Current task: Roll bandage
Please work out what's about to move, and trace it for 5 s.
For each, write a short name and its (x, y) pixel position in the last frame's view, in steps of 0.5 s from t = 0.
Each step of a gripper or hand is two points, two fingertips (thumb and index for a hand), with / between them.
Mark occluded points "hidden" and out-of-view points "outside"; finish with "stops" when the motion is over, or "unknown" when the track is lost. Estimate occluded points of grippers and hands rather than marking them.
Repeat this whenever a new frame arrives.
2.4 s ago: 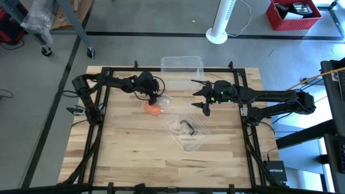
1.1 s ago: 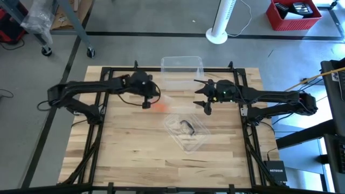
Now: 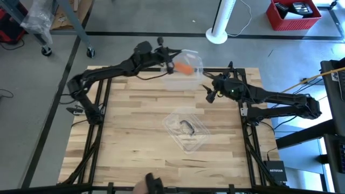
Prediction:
clear bag with orange bandage: (187, 64) (190, 70) (192, 77) (195, 77) (201, 68) (199, 65) (197, 63) (194, 62) (194, 67) (195, 72) (193, 73)
hand on the left: (150, 190)/(147, 179) (162, 189)/(150, 177) (166, 191)/(155, 182) (163, 193)/(156, 189) outside outside outside outside outside outside outside
robot's left gripper: (180, 51)/(180, 51) (187, 63)/(187, 63) (190, 70)/(190, 70) (192, 70)/(192, 71) (176, 63)/(177, 70) (163, 63)/(165, 68) (165, 67)/(167, 72) (166, 67)/(168, 72) stops
robot's right gripper: (202, 85)/(208, 77) (201, 79)/(206, 70) (194, 76)/(198, 69) (198, 70)/(198, 70) (205, 62)/(205, 62) (203, 56)/(203, 56) (198, 58)/(198, 58) (195, 57)/(195, 57) (197, 63)/(197, 63) (196, 66)/(198, 66) (196, 63)/(203, 60)

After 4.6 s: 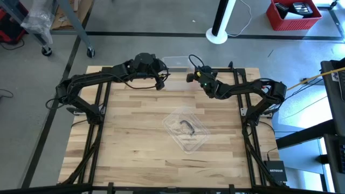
clear lid with black handle: (187, 130) (187, 130) (187, 130) (187, 130) (186, 126) (185, 115) (184, 105) (184, 104) (184, 107) (185, 103) (189, 87)
robot's left gripper: (168, 69)/(169, 74) (167, 70)/(169, 75) (166, 98)/(166, 103) (170, 132)/(168, 136) (173, 137)/(171, 140) (173, 139)/(173, 140) (175, 124)/(175, 124) (174, 122)/(174, 122) (173, 129)/(173, 129) stops
robot's right gripper: (196, 66)/(198, 66) (196, 64)/(204, 60) (192, 112)/(193, 105) (194, 131)/(196, 123) (195, 138)/(197, 131) (195, 137)/(197, 130) (204, 137)/(206, 129) (195, 122)/(199, 114) (185, 116)/(187, 107) (179, 115)/(181, 107) (182, 107)/(182, 105)

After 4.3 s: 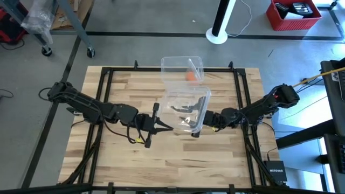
clear bag with orange bandage: (193, 73) (193, 73) (193, 73) (193, 73) (198, 74) (199, 74) (199, 75) (197, 76) (188, 76) stops
clear lid with black handle: (184, 108) (188, 92) (192, 76) (196, 59) (198, 54) (204, 57) (204, 63) (196, 65) (187, 65) (183, 63) (181, 63)
clear plastic box: (182, 73) (182, 73) (182, 73) (182, 73) (188, 74) (190, 74) (190, 74) (187, 75) (177, 75) stops
hand on the right: outside outside outside outside outside outside outside outside (210, 193)/(215, 188) (207, 193)/(212, 188) (194, 193)/(199, 184)
robot's left gripper: (173, 129)/(173, 129) (172, 129)/(172, 130) (171, 114)/(171, 118) (147, 91)/(149, 99) (146, 84)/(149, 91) (147, 82)/(150, 88) (150, 82)/(153, 89) (151, 82)/(153, 88) (153, 82)/(156, 88) (152, 78)/(153, 83) (157, 79)/(159, 84)
robot's right gripper: (180, 117)/(182, 107) (181, 109)/(181, 108) (186, 98)/(187, 96) (200, 62)/(200, 61) (207, 60)/(207, 58) (214, 59)/(214, 57) (213, 63)/(214, 62) (201, 66)/(202, 64) (194, 66)/(194, 65) (192, 65)/(192, 64) (184, 66)/(184, 64)

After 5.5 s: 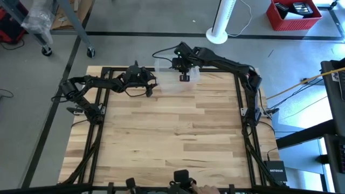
robot's left gripper: (157, 79)/(159, 84) (157, 79)/(159, 84) (157, 79)/(159, 84) (157, 79)/(159, 84) (152, 78)/(154, 83) (148, 86)/(148, 88) (144, 92)/(144, 92) (145, 91)/(145, 92) (142, 95)/(142, 95) (137, 97)/(137, 97) (132, 97)/(132, 97)
robot's right gripper: (178, 69)/(178, 68) (177, 73)/(176, 72) (174, 76)/(174, 73) (176, 73)/(176, 65) (189, 73)/(189, 66) (194, 72)/(194, 71) (197, 91)/(198, 90) (204, 97)/(204, 97) (212, 99)/(212, 99) stops

